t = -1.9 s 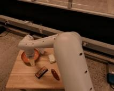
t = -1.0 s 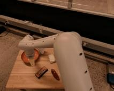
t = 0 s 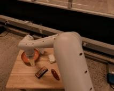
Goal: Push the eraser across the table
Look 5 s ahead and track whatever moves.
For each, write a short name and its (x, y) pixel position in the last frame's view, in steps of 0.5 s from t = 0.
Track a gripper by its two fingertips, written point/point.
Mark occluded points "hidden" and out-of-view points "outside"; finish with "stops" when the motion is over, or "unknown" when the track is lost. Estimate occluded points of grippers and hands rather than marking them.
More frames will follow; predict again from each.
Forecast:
black rectangular eraser: (41, 72) (41, 72) (41, 72) (41, 72) (41, 72) (41, 72) (41, 72) (41, 73) (41, 73) (40, 75) (40, 77)
robot's right gripper: (33, 67)/(31, 56) (33, 67)/(31, 56) (35, 67)/(33, 57) (39, 69)/(38, 59) (42, 72)/(41, 61) (42, 75)/(42, 64) (42, 78)/(42, 67) (45, 79)/(45, 68) (45, 79)/(45, 69) (43, 81)/(43, 70) (40, 82)/(39, 71)

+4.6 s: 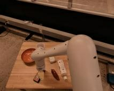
black rectangular eraser: (39, 76) (40, 77) (40, 79) (40, 80) (40, 80) (40, 80) (40, 80) (40, 80) (40, 80) (41, 81) (41, 86)
robot's right gripper: (42, 81)/(42, 70) (40, 82)/(39, 72) (38, 84)/(37, 74) (38, 86)/(36, 75) (39, 87)/(38, 76) (39, 87)/(37, 76) (39, 87)/(37, 75) (36, 85)/(35, 74) (36, 85)/(35, 74) (39, 87)/(37, 76) outside/(38, 80)

